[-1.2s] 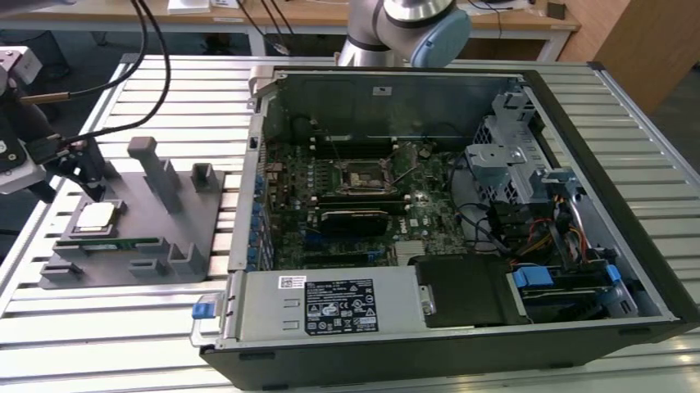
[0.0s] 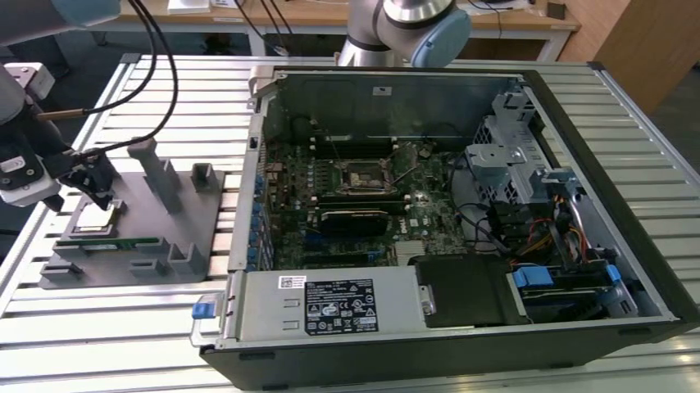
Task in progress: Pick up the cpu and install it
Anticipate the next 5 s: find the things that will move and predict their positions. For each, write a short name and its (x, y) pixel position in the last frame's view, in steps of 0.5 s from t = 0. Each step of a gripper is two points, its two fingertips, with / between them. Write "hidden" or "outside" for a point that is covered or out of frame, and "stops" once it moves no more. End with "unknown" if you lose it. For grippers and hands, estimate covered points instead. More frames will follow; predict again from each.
silver square CPU: (95, 216) (95, 216) (95, 216) (95, 216) (95, 216) (95, 216) (95, 216) (95, 216) (91, 212) (85, 205) (76, 197)
gripper: (110, 213)/(69, 216) (113, 217)/(72, 219) (116, 220)/(76, 223) (118, 223)/(79, 226) (120, 223)/(80, 225) (120, 223)/(81, 226) (120, 223)/(82, 226) (117, 224)/(87, 226) (115, 221)/(84, 223) (109, 214)/(78, 216) (102, 205)/(70, 207)

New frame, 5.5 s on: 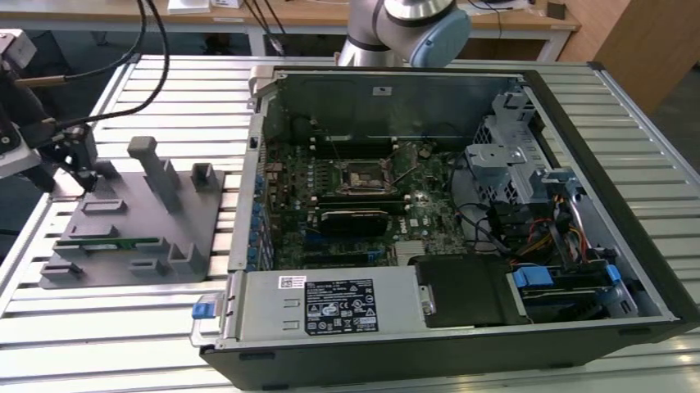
silver square CPU: (67, 186) (56, 175) (44, 164) (33, 152) (20, 138) (9, 122) (0, 106) hidden hidden hidden (8, 84)
gripper: (94, 196)/(61, 198) (86, 185)/(51, 187) (76, 174)/(40, 176) (67, 162)/(29, 164) (56, 149)/(16, 151) (44, 134)/(3, 136) (32, 119)/outside (18, 102)/outside (11, 93)/outside (11, 93)/outside (34, 95)/outside

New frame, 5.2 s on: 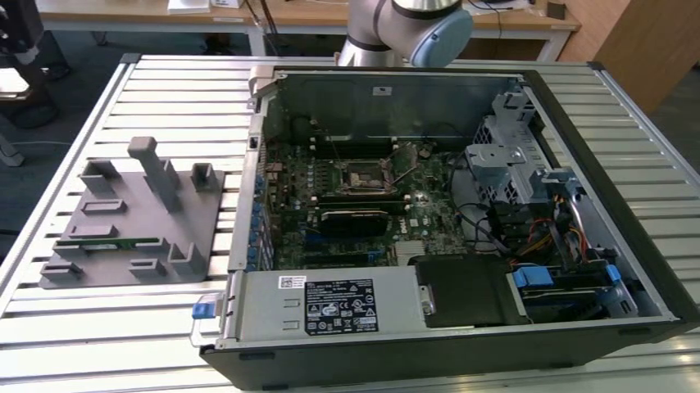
silver square CPU: (8, 84) (34, 88) (61, 92) (89, 95) (115, 98) (141, 101) (165, 105) (187, 107) (209, 108) (230, 108) (259, 110)
gripper: (44, 97)/outside (70, 100)/(26, 102) (96, 102)/(53, 105) (121, 106)/(79, 108) (145, 108)/(104, 111) (169, 111)/(128, 114) (192, 114)/(152, 117) (214, 117)/(175, 120) (233, 117)/(194, 119) (253, 116)/(215, 119) (287, 118)/(250, 121)

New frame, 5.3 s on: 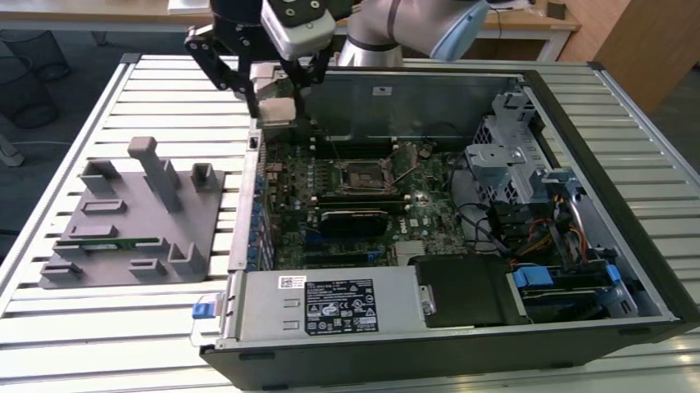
silver square CPU: (277, 111) (297, 115) (318, 119) (339, 123) (345, 118) (353, 114) (362, 111) (378, 112) (392, 113) stops
gripper: (299, 120)/(262, 123) (318, 125)/(282, 128) (337, 129)/(301, 131) (356, 131)/(322, 133) (363, 127)/(329, 130) (366, 119)/(332, 122) (378, 118)/(344, 121) (393, 118)/(360, 121) (407, 118)/(374, 121) (406, 120)/(374, 125) (404, 122)/(374, 128)

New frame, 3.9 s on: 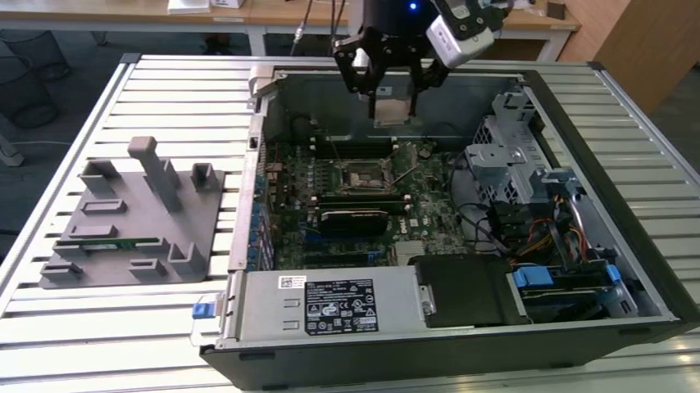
silver square CPU: (392, 112) (392, 114) (392, 116) (392, 118) (391, 121) (391, 124) (390, 126) (389, 129) (387, 131) (386, 133) (384, 135)
gripper: (405, 118)/(372, 121) (407, 120)/(375, 124) (405, 122)/(374, 128) (403, 123)/(373, 131) (401, 124)/(372, 134) (398, 125)/(372, 137) (396, 126)/(372, 140) (394, 128)/(371, 142) (391, 129)/(371, 145) (389, 130)/(371, 148) (387, 132)/(371, 151)

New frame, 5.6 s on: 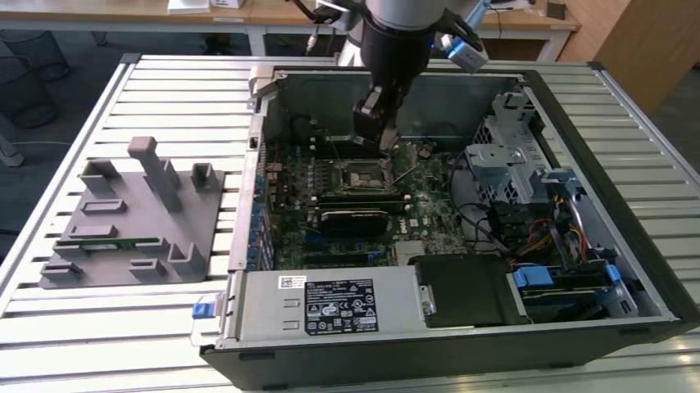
silver square CPU: (382, 138) (379, 140) (376, 142) (373, 144) (371, 146) (371, 148) (370, 150) stops
gripper: (384, 134)/(371, 154) (381, 136)/(371, 157) (379, 138)/(371, 160) (376, 140)/(371, 162) (374, 142)/(372, 164) (372, 143)/(372, 166) (370, 145)/(373, 168) (368, 147)/(373, 169) stops

